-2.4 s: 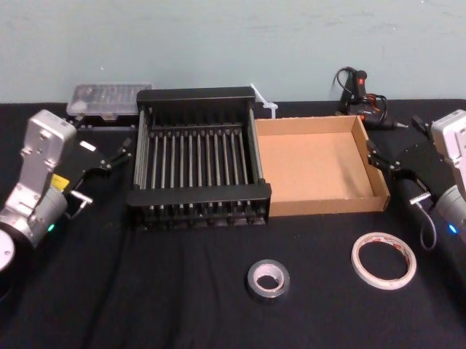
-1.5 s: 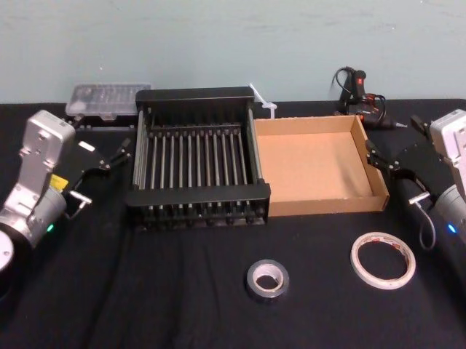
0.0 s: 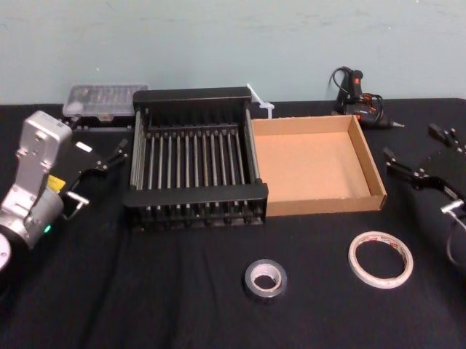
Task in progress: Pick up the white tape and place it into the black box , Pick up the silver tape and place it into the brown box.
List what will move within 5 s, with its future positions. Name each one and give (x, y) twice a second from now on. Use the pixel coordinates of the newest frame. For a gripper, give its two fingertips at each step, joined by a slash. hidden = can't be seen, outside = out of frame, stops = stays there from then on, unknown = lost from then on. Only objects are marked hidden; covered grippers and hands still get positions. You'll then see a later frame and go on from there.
robot's right gripper: (392, 153)/(436, 133) (397, 196)/(437, 174) (390, 225)/(427, 204) (383, 239)/(418, 219) (381, 246)/(416, 227) (380, 249)/(414, 230) (380, 251)/(413, 232) (380, 251)/(414, 232) (386, 246)/(406, 235) (396, 243)/(401, 240) (397, 242)/(400, 240)

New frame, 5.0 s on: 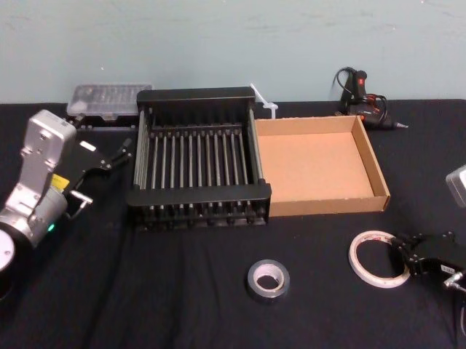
white tape roll: (380, 259) (365, 232) (350, 205) (316, 178) (278, 156) (247, 148) (231, 143) (218, 161) (219, 174) stops
robot's right gripper: (397, 242)/(400, 240) (392, 224)/(396, 222) (371, 190)/(375, 187) (336, 153)/(340, 151) (294, 134)/(298, 132) (263, 127)/(266, 124) (245, 123)/(249, 120) (245, 123)/(249, 119) (237, 128)/(253, 114) (230, 134)/(260, 109) (236, 129)/(267, 104)

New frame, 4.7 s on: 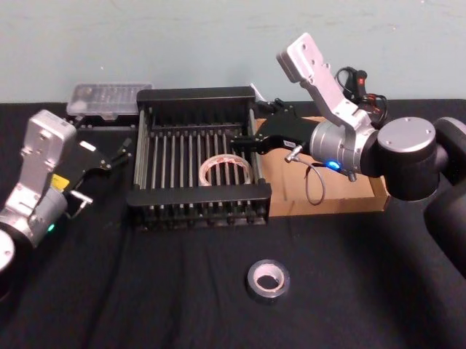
robot's right gripper: (230, 134)/(261, 109) (247, 126)/(279, 102) (279, 148)/(310, 122) (290, 202)/(318, 174) (283, 250)/(306, 217) (275, 268)/(296, 232) (269, 275)/(289, 239) (267, 276)/(287, 241) (265, 277)/(286, 242) (266, 276)/(286, 242) (269, 269)/(282, 249)

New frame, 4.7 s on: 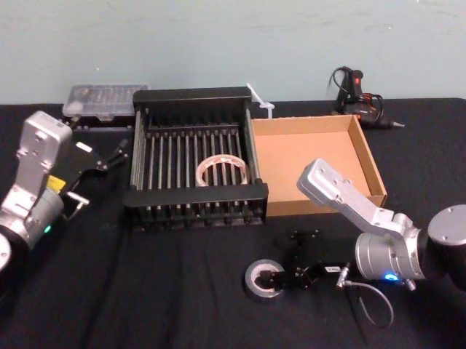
silver tape roll: (267, 281) (270, 278) (271, 277) (274, 273) (292, 239) (314, 193) (325, 164) (328, 162) (324, 179) stops
robot's right gripper: (267, 274)/(284, 245) (272, 265)/(280, 252) (276, 262)/(279, 256) (276, 260)/(280, 254) (298, 228)/(303, 222) (325, 177)/(330, 173) (335, 155)/(341, 152) (336, 153)/(342, 149) (333, 154)/(343, 149) (324, 158)/(350, 144) (321, 161)/(354, 143)

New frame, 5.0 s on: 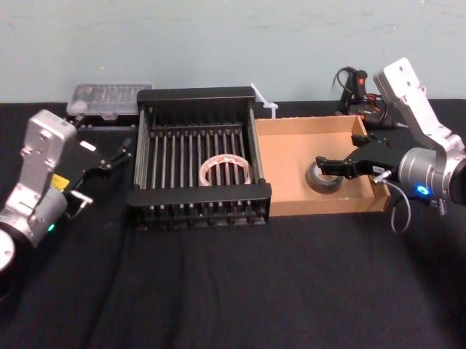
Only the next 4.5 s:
robot's right gripper: (321, 161)/(354, 143) (332, 143)/(369, 125) (338, 130)/(379, 110) (343, 140)/(384, 121) stops

